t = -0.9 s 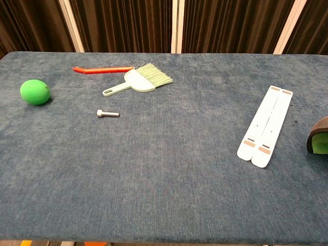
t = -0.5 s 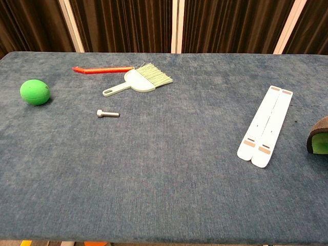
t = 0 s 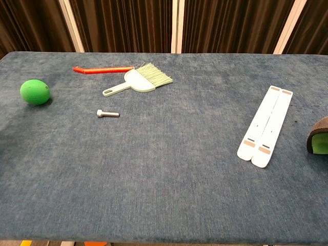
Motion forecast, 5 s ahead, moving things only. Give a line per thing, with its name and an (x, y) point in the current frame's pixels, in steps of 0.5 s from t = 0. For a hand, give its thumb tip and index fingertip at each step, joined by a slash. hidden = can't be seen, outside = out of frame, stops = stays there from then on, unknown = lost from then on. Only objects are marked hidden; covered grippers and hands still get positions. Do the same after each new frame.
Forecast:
silver metal bolt: (108, 114) (108, 114) (108, 114) (108, 114) (108, 115) (108, 115) (109, 111) (111, 107) (108, 106) (105, 106) (105, 106)
five-fingered robot hand: outside (58, 93)/(73, 71) (90, 110)/(97, 99) (103, 119)/(108, 110) (113, 122)/(117, 114) (117, 120)/(120, 114) (117, 114)/(119, 108) (113, 105)/(116, 99) (108, 103)/(110, 96) (105, 101)/(112, 91) (49, 72)/(61, 46)

